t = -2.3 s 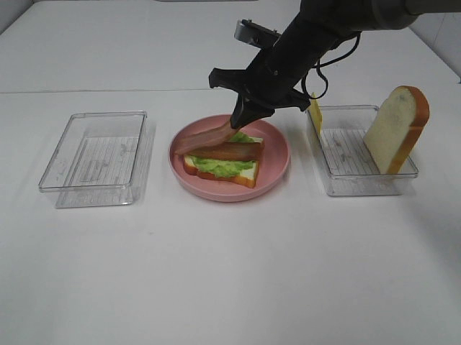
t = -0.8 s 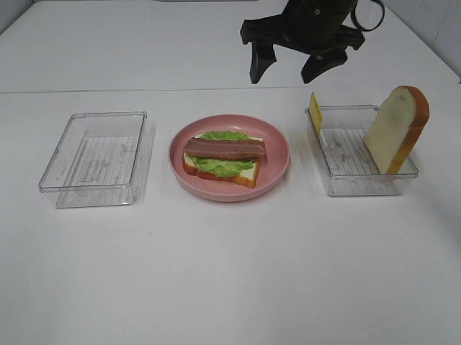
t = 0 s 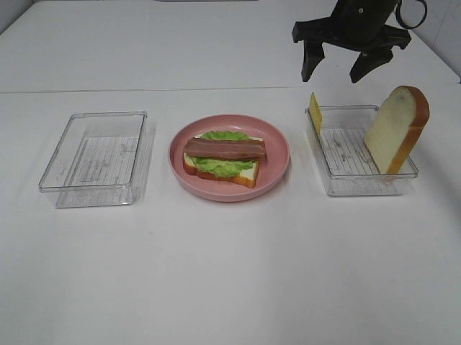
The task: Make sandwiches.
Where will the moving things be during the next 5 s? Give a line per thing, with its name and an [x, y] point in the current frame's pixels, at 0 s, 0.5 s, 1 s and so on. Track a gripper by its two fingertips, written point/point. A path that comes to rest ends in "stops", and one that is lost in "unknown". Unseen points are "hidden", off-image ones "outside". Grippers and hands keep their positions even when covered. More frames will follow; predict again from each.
yellow cheese slice: [316, 115] [316, 116] [317, 117] [318, 116] [314, 103] [284, 75] [216, 92] [217, 111] [217, 130] [220, 146] [222, 150]
black gripper: [305, 80]/[354, 82] [308, 93]/[342, 94] [312, 106]/[329, 105] [315, 112]/[322, 109] [310, 94]/[318, 91] [282, 65]/[289, 63] [213, 82]/[220, 83] [220, 101]/[226, 101] [227, 120]/[233, 119] [224, 130]/[244, 135] [252, 99]/[289, 104]

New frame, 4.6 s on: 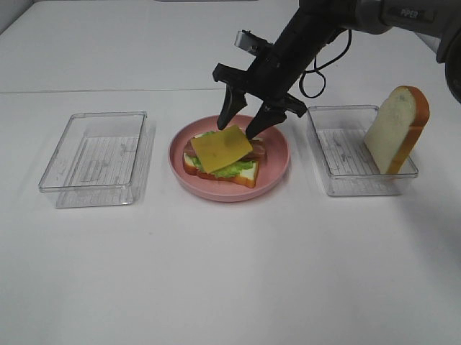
white bread slice: [397, 130] [397, 130] [397, 130] [397, 130] [397, 130] [397, 130] [395, 110] [367, 81] [280, 88] [214, 117] [208, 133]
black gripper: [220, 129]/[249, 137] [260, 92]/[299, 95] [303, 61]/[353, 60] [367, 65]/[420, 70] [390, 85]/[444, 91] [393, 109]/[430, 108] [402, 94]/[426, 87] [379, 62]/[407, 59] [295, 71]/[321, 75] [229, 104]/[251, 111] [221, 121]/[242, 128]

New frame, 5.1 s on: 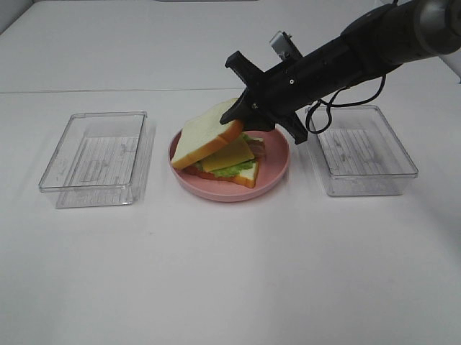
white bread slice: [208, 134] [217, 143] stops
black gripper: [222, 123]/[243, 129] [222, 126]/[260, 146] [281, 93]/[331, 103] [343, 57]/[406, 55] outside outside outside outside outside outside outside

